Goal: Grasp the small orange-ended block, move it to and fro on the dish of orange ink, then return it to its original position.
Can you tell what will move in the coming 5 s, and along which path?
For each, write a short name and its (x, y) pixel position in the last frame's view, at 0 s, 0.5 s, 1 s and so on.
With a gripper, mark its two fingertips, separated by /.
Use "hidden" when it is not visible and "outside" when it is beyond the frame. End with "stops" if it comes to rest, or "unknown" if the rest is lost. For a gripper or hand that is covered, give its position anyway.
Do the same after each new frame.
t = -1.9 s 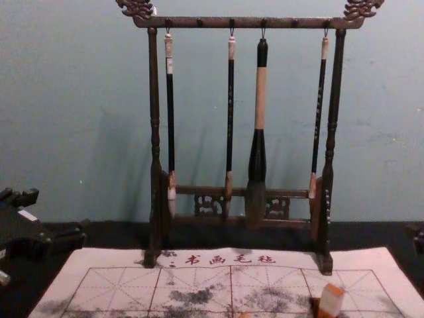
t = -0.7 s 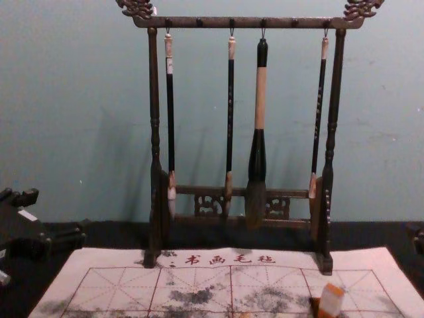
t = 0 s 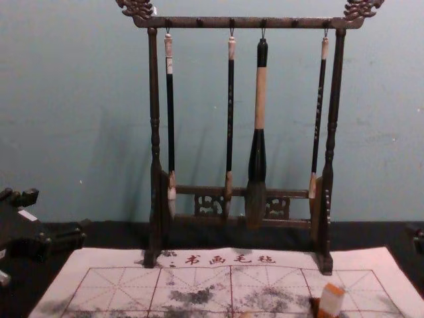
robot's right gripper: (412, 227)/outside (400, 253)/outside outside/(406, 286) (323, 309)/(363, 273) (306, 301)/(344, 265) (298, 308)/(335, 272) outside/(334, 281) outside/(334, 282) (304, 310)/(326, 288) (314, 302)/(322, 294) (316, 302)/(321, 297)

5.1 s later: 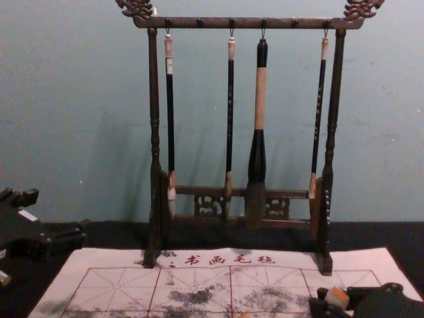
small orange-ended block: (331, 315) (329, 302) (332, 261) (303, 239) (265, 244) (247, 281) (239, 300) (234, 301) (233, 306) (237, 308) (241, 311)
robot's right gripper: (316, 301)/(321, 296) (315, 286)/(320, 281) (317, 244)/(321, 239) (298, 216)/(302, 211) (244, 229)/(247, 225) (222, 275)/(224, 269) (220, 293)/(223, 286) (216, 293)/(219, 286) (214, 298)/(217, 291) (215, 300)/(218, 293) (224, 304)/(226, 297)

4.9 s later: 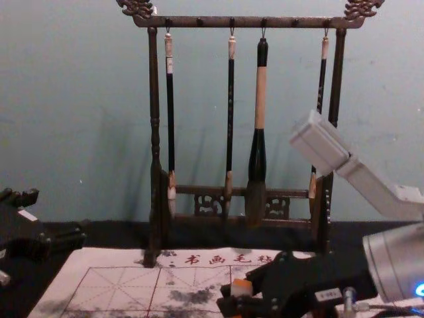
small orange-ended block: (240, 309) (242, 316) (235, 314) (227, 312) (227, 313) (228, 315) (230, 317) (228, 314) (229, 312) (245, 315) (243, 316)
robot's right gripper: (222, 302)/(225, 295) (223, 312)/(226, 304) (209, 317)/(211, 310) (204, 306)/(207, 299) (219, 302)/(221, 295) (226, 312)/(229, 304) outside/(217, 316) (203, 315)/(206, 307) (211, 301)/(214, 294) (232, 307)/(234, 299) (228, 317)/(230, 310)

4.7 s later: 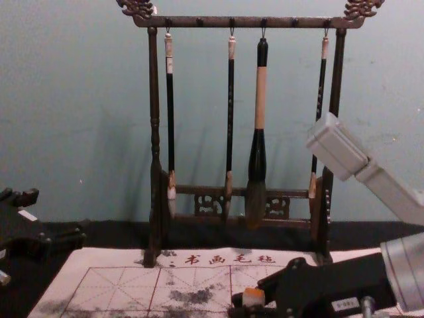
small orange-ended block: (252, 316) (238, 316) (224, 316) (228, 313) (236, 309) (242, 278) (272, 229) (318, 227) (346, 268) (343, 276) (334, 280)
robot's right gripper: (234, 312)/(236, 304) outside/(222, 313) (203, 313)/(205, 306) (206, 305)/(209, 298) (218, 302)/(221, 295) (219, 276)/(222, 269) (252, 207)/(256, 202) (310, 206)/(315, 201) (330, 251)/(336, 247) (326, 255)/(332, 252) (319, 261)/(325, 258)

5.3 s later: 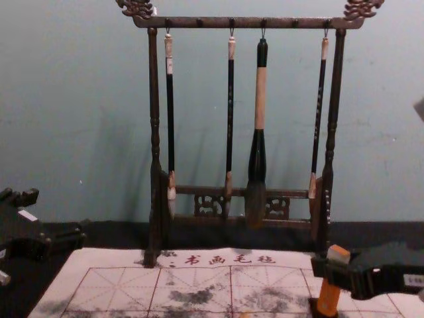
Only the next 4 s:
small orange-ended block: (333, 282) (330, 291) (327, 301) (325, 308) (328, 311) stops
robot's right gripper: (318, 262)/(324, 259) (316, 273)/(322, 269) (313, 286)/(318, 282) (312, 294)/(317, 290) (309, 295)/(319, 289) (297, 301)/(327, 282) (290, 297)/(332, 270) (342, 231)/(393, 199) (372, 266)/outside

